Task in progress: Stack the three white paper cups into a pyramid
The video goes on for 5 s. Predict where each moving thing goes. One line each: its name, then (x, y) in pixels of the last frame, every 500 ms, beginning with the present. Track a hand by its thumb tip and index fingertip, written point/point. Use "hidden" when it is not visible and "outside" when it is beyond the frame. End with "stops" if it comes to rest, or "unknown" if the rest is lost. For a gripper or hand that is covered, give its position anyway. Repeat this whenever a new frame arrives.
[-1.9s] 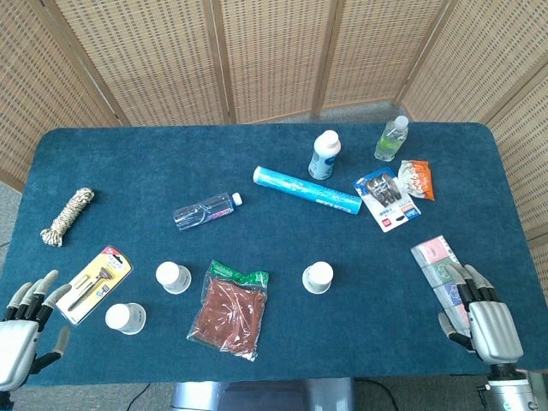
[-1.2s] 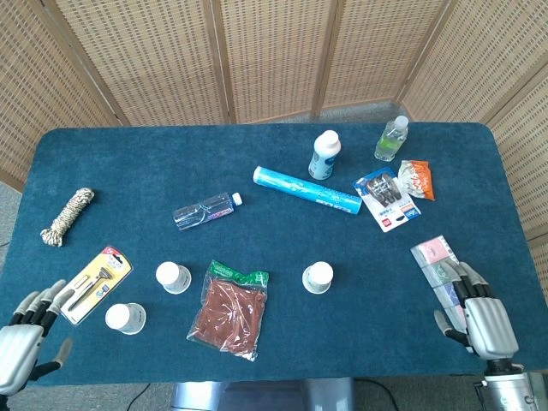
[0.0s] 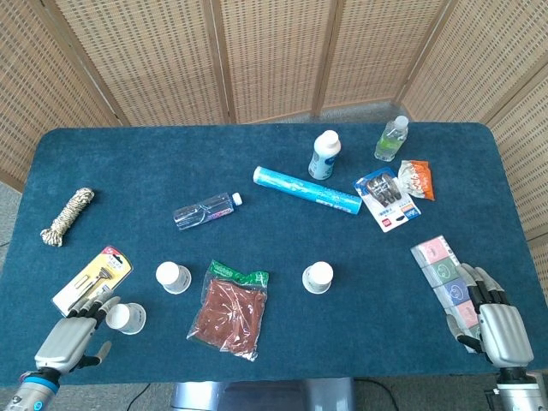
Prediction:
white paper cup: (126, 318) (126, 318) (129, 315) (138, 304) (159, 277) (211, 252) (249, 251) (259, 253) (269, 253) stops
left robot hand: (110, 342)/(119, 298) (122, 334)/(133, 295) (126, 327)/(136, 301) (132, 319)/(146, 290) (155, 292)/(172, 264) (205, 264)/(221, 237) (244, 260)/(258, 237) (254, 261)/(268, 239) (262, 262)/(280, 233) (265, 262)/(285, 226) (226, 261)/(247, 220)
right robot hand: (450, 316)/(457, 267) (448, 316)/(456, 267) (450, 318)/(457, 268) (446, 317)/(453, 269) (449, 318)/(457, 269) (452, 319)/(461, 270) (462, 321)/(471, 272) (470, 325)/(481, 275) (476, 328)/(488, 278) (478, 329)/(490, 277) (469, 323)/(480, 274)

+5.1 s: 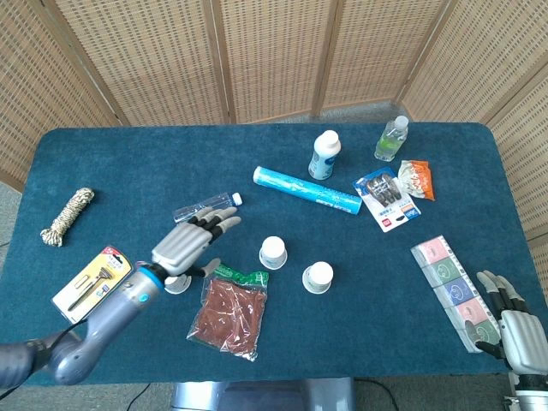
white paper cup: (173, 277) (173, 277) (173, 277) (173, 277) (175, 273) (189, 263) (219, 254) (237, 251) (245, 252) stops
left robot hand: (218, 260)/(240, 219) (177, 284)/(200, 244) (171, 293)/(193, 255) (172, 291)/(191, 257) (174, 283)/(188, 259) (187, 273)/(199, 255) (217, 264)/(229, 245) (234, 261)/(246, 242) (242, 262)/(255, 243) (244, 264)/(260, 235) (233, 264)/(252, 227)
right robot hand: (467, 322)/(478, 273) (456, 320)/(466, 271) (462, 323)/(471, 273) (461, 323)/(471, 274) (459, 324)/(470, 274) (461, 324)/(471, 276) (466, 326)/(477, 278) (471, 329)/(483, 279) (477, 331)/(489, 282) (479, 331)/(493, 283) (474, 330)/(485, 281)

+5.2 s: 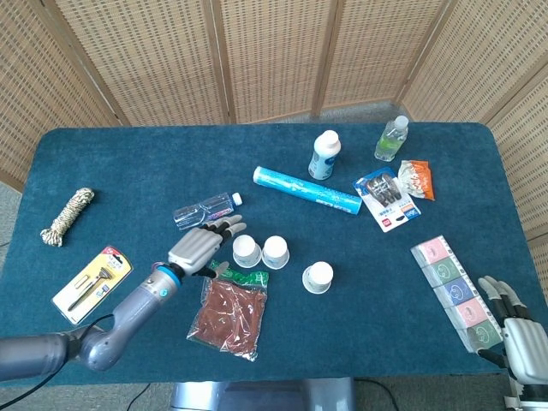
white paper cup: (318, 277) (318, 277) (318, 277) (318, 277) (318, 277) (318, 277) (317, 277) (316, 277) (308, 277) (287, 272) (261, 264)
left robot hand: (227, 264)/(246, 225) (175, 269)/(191, 225) (129, 288)/(140, 239) (111, 288)/(119, 237) (108, 287)/(116, 237) (107, 288)/(115, 239) (105, 289)/(112, 241) (103, 291)/(109, 242) (100, 290)/(106, 241) (96, 291)/(101, 241) (93, 292)/(98, 243)
right robot hand: (470, 329)/(479, 279) (416, 319)/(414, 269) (364, 319)/(345, 272) (329, 313)/(305, 269) (319, 300)/(295, 257) (321, 295)/(298, 253) (324, 291)/(305, 256) (323, 287)/(308, 260) (317, 286)/(301, 260) (297, 281)/(279, 253) (270, 273)/(252, 244)

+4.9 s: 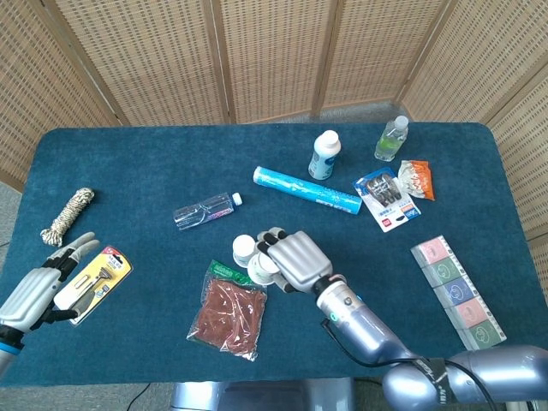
white paper cup: (265, 267) (247, 250) (251, 245) (254, 242) (256, 242) (257, 244) (259, 246) stops
left robot hand: (93, 291)/(98, 242) (90, 294)/(95, 245) (88, 295)/(93, 245) (88, 295)/(94, 246) (92, 294)/(97, 245) (91, 295)/(97, 246) (90, 295)/(95, 246) (91, 295)/(96, 247) (90, 295)/(95, 246) (89, 295)/(94, 245) (84, 299)/(88, 248)
right robot hand: (275, 276)/(256, 247) (253, 260)/(234, 232) (256, 256)/(238, 227) (260, 254)/(242, 224) (262, 254)/(242, 220) (262, 256)/(243, 223) (265, 255)/(245, 227) (267, 253)/(247, 224) (271, 252)/(249, 218) (282, 249)/(261, 213) (304, 238)/(284, 199)

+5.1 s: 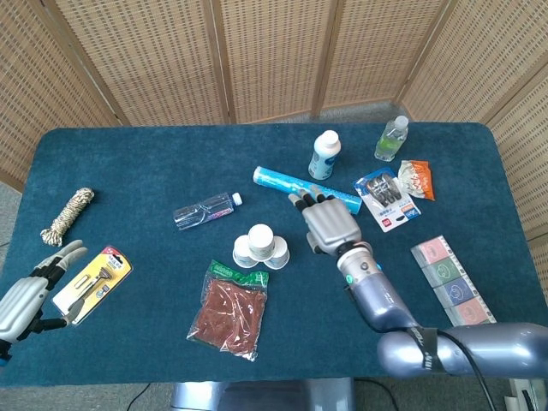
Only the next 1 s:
left robot hand: (82, 300)/(86, 249) (70, 324)/(70, 271) (60, 339)/(58, 287)
right robot hand: (309, 235)/(289, 196) (360, 240)/(346, 198) (419, 264)/(416, 219)

